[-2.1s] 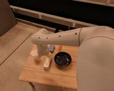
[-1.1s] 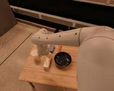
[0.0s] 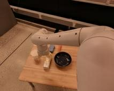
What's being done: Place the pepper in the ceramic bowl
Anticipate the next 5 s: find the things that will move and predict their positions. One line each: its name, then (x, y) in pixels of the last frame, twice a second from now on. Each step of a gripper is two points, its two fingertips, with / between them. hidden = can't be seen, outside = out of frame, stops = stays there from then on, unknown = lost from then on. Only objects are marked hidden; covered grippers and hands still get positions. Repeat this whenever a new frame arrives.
robot's right gripper: (39, 60)/(51, 59) (39, 60)/(51, 59) (43, 52)/(54, 52) (46, 50)/(57, 50) (47, 47)/(57, 48) (54, 41)/(64, 42) (55, 37)/(65, 39) (56, 35)/(64, 38) (58, 37)/(67, 39) (58, 38)/(66, 40) (59, 41)/(67, 43)

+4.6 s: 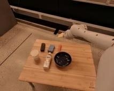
robot's right gripper: (58, 38)/(66, 41) (60, 41)/(67, 43) (58, 41)/(66, 43) (54, 43)/(62, 44) (55, 44)/(62, 45) (57, 45)/(65, 45) (57, 45)/(65, 45) (60, 46)/(67, 46) (58, 44)/(65, 44) (57, 48)/(65, 48) (59, 48)/(62, 48)

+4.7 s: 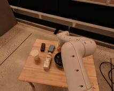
red chili pepper: (60, 48) (60, 48) (60, 45) (60, 46) (59, 49) (58, 51) (58, 55) (59, 58) (59, 58) (59, 57) (58, 57)
robot's right gripper: (57, 49)/(64, 49) (60, 48)/(61, 48) (60, 46)/(60, 45) (58, 43)/(59, 43) (58, 47)/(58, 47) (56, 49)/(57, 48) (57, 53)/(57, 53) (58, 55)/(59, 55) (57, 56)/(61, 56) (54, 54)/(63, 54) (52, 52)/(63, 53)

